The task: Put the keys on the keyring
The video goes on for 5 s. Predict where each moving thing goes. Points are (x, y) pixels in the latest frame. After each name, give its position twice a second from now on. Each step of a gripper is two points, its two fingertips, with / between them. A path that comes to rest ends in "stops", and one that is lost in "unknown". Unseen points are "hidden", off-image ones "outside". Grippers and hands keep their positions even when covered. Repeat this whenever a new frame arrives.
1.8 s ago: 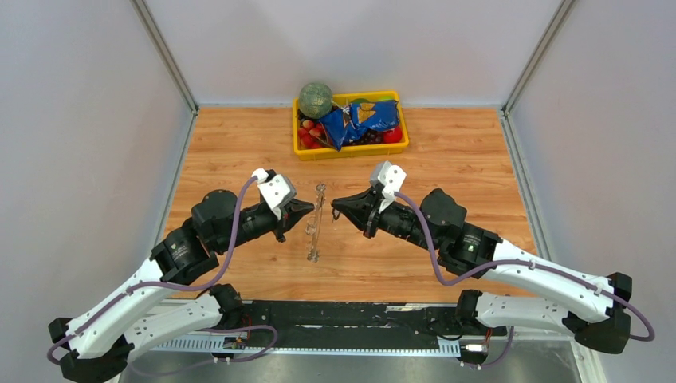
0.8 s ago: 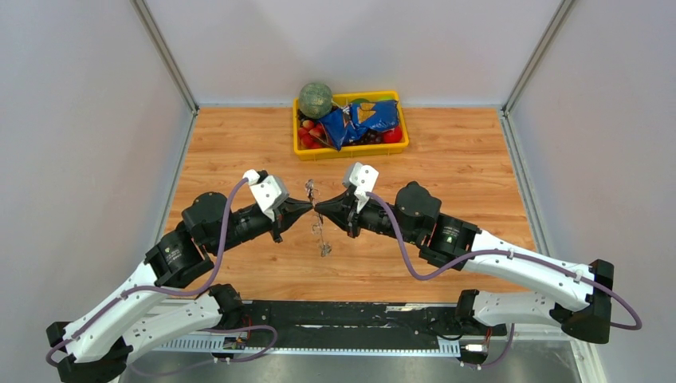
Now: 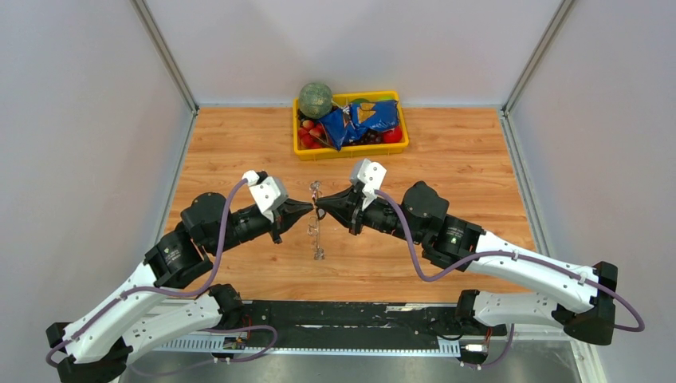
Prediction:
metal hoop plate with keyrings: (317, 220) (316, 221) (315, 225) (315, 226) (314, 223) (313, 225) (315, 233) (316, 247) stops
black-headed key: (320, 212) (319, 212) (318, 211) (317, 210) (318, 210) (316, 213) (318, 224) (321, 239) stops
robot's left gripper: (312, 207)/(312, 207) (312, 208)/(312, 208) (309, 210)/(309, 210) (310, 209)/(310, 209) (309, 211)/(309, 211) (307, 212)/(307, 212) (308, 216)/(308, 216) (312, 228)/(312, 228) stops
robot's right gripper: (317, 201)/(317, 201) (317, 200)/(317, 200) (316, 199)/(316, 199) (316, 199)/(316, 199) (317, 196)/(317, 196) (315, 202)/(315, 202) (327, 221)/(333, 205) (333, 233)/(335, 213) (333, 240)/(332, 222) (323, 237)/(323, 221) (318, 234)/(318, 226)

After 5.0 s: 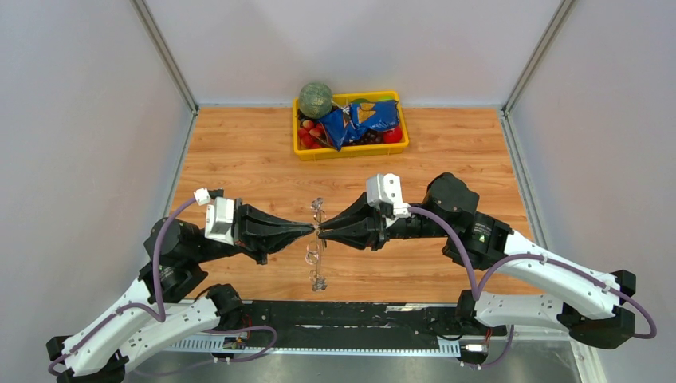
metal hoop plate with keyrings: (318, 244) (315, 242) (320, 247) (322, 266) (320, 272) (317, 272) (313, 272) (312, 272) (313, 271) (315, 265) (307, 240)
black-headed key: (323, 240) (322, 238) (325, 244) (328, 262) (326, 269) (324, 269) (321, 269) (320, 269) (320, 268) (322, 261) (312, 233)
robot's left gripper: (313, 227)/(313, 227) (313, 227)/(313, 227) (312, 227)/(313, 232) (303, 237)/(304, 253) (312, 249)/(313, 262) (312, 253)/(313, 264) (312, 253)/(313, 263) (314, 253)/(314, 260) (315, 255)/(315, 255) (316, 248)/(316, 248) (307, 220)/(307, 220)
robot's right gripper: (318, 234)/(318, 227) (316, 230)/(316, 229) (318, 233)/(318, 233) (324, 254)/(324, 254) (319, 262)/(319, 262) (317, 261)/(317, 261) (315, 261)/(315, 261) (314, 260)/(314, 260) (314, 260)/(314, 260) (317, 254)/(317, 242) (336, 227)/(339, 203)

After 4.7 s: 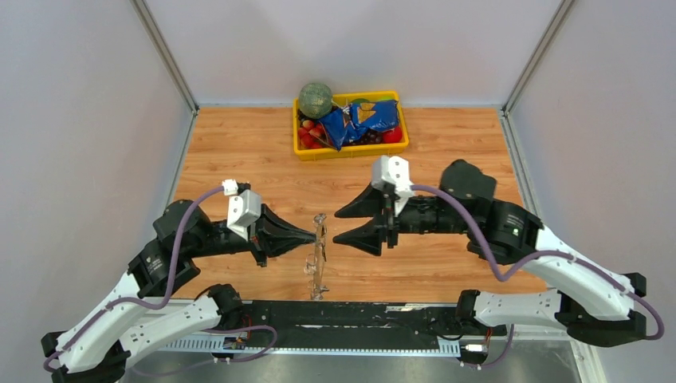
metal hoop plate with keyrings: (319, 256) (296, 227) (288, 207) (276, 213) (264, 221) (261, 228) (266, 226) (269, 226) (272, 231) (281, 237) (295, 248)
black-headed key: (323, 251) (302, 218) (290, 188) (275, 186) (263, 205) (263, 215) (269, 218) (271, 221) (279, 223) (288, 227) (304, 242)
robot's left gripper: (316, 238)/(316, 238) (291, 202)/(291, 202) (272, 178)/(272, 178) (254, 184)/(254, 184) (235, 197)/(235, 197) (243, 200)/(243, 200) (250, 202)/(250, 202) (253, 203)/(253, 203) (252, 205)/(252, 205) (257, 207)/(256, 217) (262, 211)/(263, 228)
robot's right gripper: (333, 237)/(335, 215) (330, 223)/(333, 201) (328, 203)/(332, 180) (312, 195)/(314, 175) (289, 208)/(287, 189) (276, 215)/(272, 197) (269, 216)/(265, 200) (266, 212)/(264, 203) (262, 207)/(262, 207) (270, 209)/(270, 209) (298, 230)/(298, 230)

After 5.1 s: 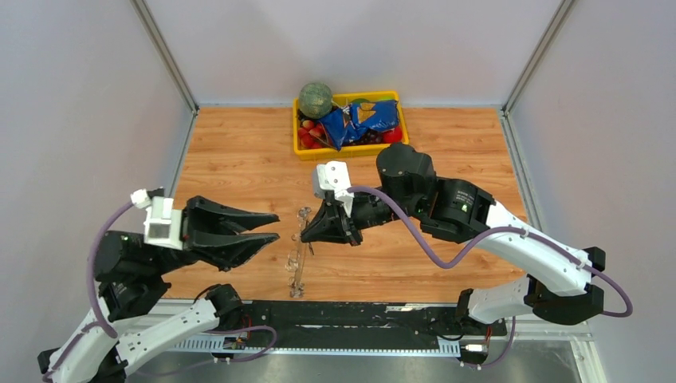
metal hoop plate with keyrings: (300, 252) (310, 265) (312, 272) (309, 268) (308, 270) (308, 272) (308, 266) (308, 259) (304, 259) stops
black-headed key: (309, 248) (318, 262) (319, 264) (319, 266) (317, 266) (317, 266) (315, 262) (313, 256) (310, 253) stops
robot's left gripper: (277, 217)/(279, 233) (297, 241)/(298, 254) (301, 246)/(302, 259) (305, 248)/(305, 260) (308, 250)/(309, 258) (309, 254)/(309, 254) (309, 251)/(309, 251) (303, 243)/(303, 243) (298, 240)/(298, 240) stops
robot's right gripper: (302, 236)/(302, 236) (311, 251)/(311, 251) (312, 254)/(312, 254) (310, 256)/(310, 256) (309, 256)/(309, 256) (310, 257)/(310, 257) (311, 259)/(311, 248) (322, 241)/(323, 225) (312, 239)/(312, 226) (307, 241)/(306, 236) (305, 241)/(305, 241)

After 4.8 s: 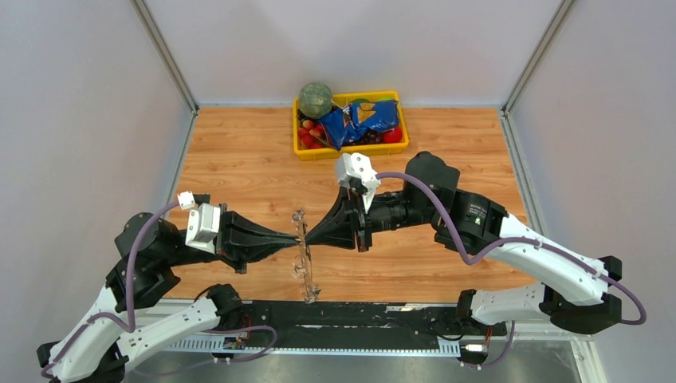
metal hoop plate with keyrings: (305, 256) (298, 257) (298, 253) (299, 252) (298, 254) (293, 254) (288, 256) (284, 261) (279, 268) (285, 261) (295, 252)
black-headed key: (307, 251) (301, 248) (303, 246) (301, 245) (299, 245) (296, 244) (294, 244) (292, 245) (290, 246) (293, 243) (302, 239)
robot's right gripper: (305, 239)/(305, 239) (304, 249)/(304, 249) (312, 252)/(311, 239) (308, 251)/(307, 237) (304, 249)/(302, 234) (298, 242)/(298, 241) (296, 243)/(296, 243) (293, 245)/(293, 245) (284, 248)/(284, 248) (288, 242)/(288, 242) (303, 231)/(303, 231)

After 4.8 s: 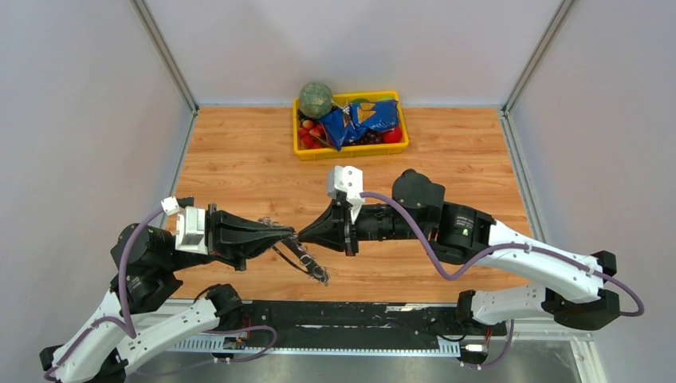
metal hoop plate with keyrings: (294, 251) (298, 254) (297, 252) (299, 251) (299, 261) (296, 262) (295, 264) (297, 270) (300, 274) (300, 273) (303, 267)
black-headed key: (299, 240) (306, 237) (308, 236) (306, 242) (301, 249) (298, 250) (297, 254) (298, 262) (302, 267) (304, 269) (306, 264)
robot's left gripper: (293, 230)/(293, 230) (293, 227)/(293, 227) (294, 226)/(294, 226) (297, 230)/(297, 230) (296, 239)/(296, 239) (296, 239)/(296, 239) (294, 240)/(294, 240) (293, 249)/(293, 249) (300, 255)/(300, 255) (298, 256)/(298, 256) (300, 241)/(300, 241)
robot's right gripper: (299, 235)/(299, 235) (309, 227)/(309, 227) (311, 231)/(313, 220) (325, 240)/(332, 202) (324, 256)/(330, 219) (314, 262)/(323, 229) (303, 257)/(313, 229) (296, 257)/(305, 231) (296, 270)/(301, 247) (302, 272)/(301, 259) (315, 274)/(315, 273)

